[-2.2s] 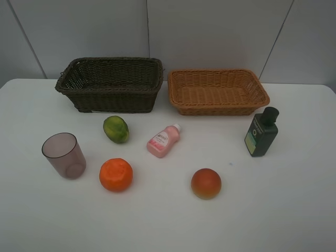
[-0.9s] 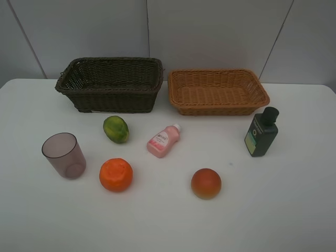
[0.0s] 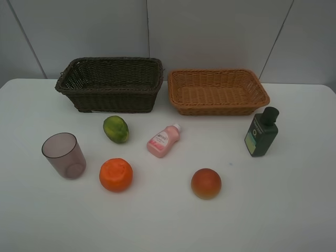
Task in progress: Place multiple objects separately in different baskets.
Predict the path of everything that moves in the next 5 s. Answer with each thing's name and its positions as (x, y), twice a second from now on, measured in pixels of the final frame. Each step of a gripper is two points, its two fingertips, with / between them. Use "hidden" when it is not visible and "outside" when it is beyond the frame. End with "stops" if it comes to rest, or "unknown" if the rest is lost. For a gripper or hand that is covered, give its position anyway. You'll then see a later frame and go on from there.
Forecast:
red-orange peach: (206, 183) (206, 183) (206, 183) (206, 183) (206, 183) (206, 183) (206, 183) (205, 184) (205, 184) (205, 142) (204, 95)
right gripper: outside (251, 85)/(291, 82) (203, 132)/(241, 126) (192, 160)/(234, 158) (187, 178)/(230, 177) (187, 183)/(228, 183) (184, 183)/(224, 185) (190, 186)/(220, 187) (190, 186)/(220, 187) (190, 145)/(220, 144) (189, 99)/(220, 94)

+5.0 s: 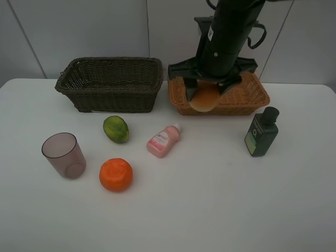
red-orange peach: (204, 97) (204, 74) (206, 88) (201, 92) (200, 94) stops
right gripper: (189, 101)/(220, 96) (192, 76)/(217, 73) (196, 89)/(218, 87) (193, 85)/(223, 83) (202, 81)/(239, 74) (231, 102)/(274, 93) (249, 112)/(294, 107) (254, 115)/(298, 113) (248, 128)/(284, 127) (252, 128)/(274, 130) (256, 127)/(267, 129)

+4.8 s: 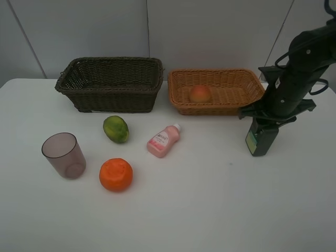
dark green bottle: (262, 133) (262, 133) (251, 121) (207, 115) (167, 98) (147, 66) (143, 56) (142, 70) (141, 80) (141, 83) (141, 83)
right gripper: (256, 127)/(267, 129) (256, 127)/(267, 129) (245, 114)/(256, 115) (199, 108)/(210, 109) (159, 91)/(171, 92) (138, 62)/(149, 63) (134, 53)/(146, 55) (133, 64)/(147, 66) (135, 68)/(155, 67) (150, 71)/(182, 64) (172, 107)/(209, 101)

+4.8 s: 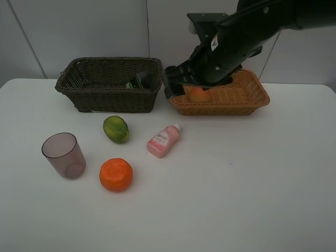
pink bottle with white cap: (164, 141) (164, 141) (164, 141) (164, 141) (164, 141) (164, 141) (165, 141) (166, 141) (165, 139) (166, 117) (161, 84)
right gripper: (169, 98)/(204, 90) (178, 125)/(217, 122) (166, 126)/(203, 130) (155, 128)/(189, 138) (149, 131)/(182, 144) (150, 135)/(181, 148) (154, 139)/(177, 149) (155, 140)/(175, 149) (154, 138)/(175, 147) (155, 119)/(176, 121) (149, 90)/(171, 85)

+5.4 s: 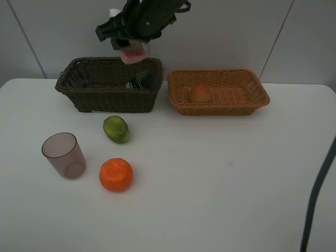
pink bottle with white cap: (128, 41) (125, 50) (122, 59) (118, 70) (109, 83) (103, 88) stops
right gripper: (117, 49)/(140, 46) (115, 60)/(136, 58) (113, 71)/(132, 71) (110, 80)/(130, 80) (108, 75)/(137, 75) (133, 75)/(162, 71) (206, 95)/(242, 92) (286, 95)/(322, 96) outside outside outside

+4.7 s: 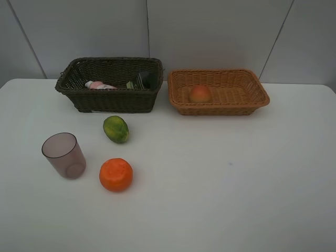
left gripper: outside outside outside outside outside outside (30, 126)/(0, 126) (40, 133)/(12, 132) (52, 142)/(29, 140) (61, 149)/(42, 147) (67, 152)/(50, 151)

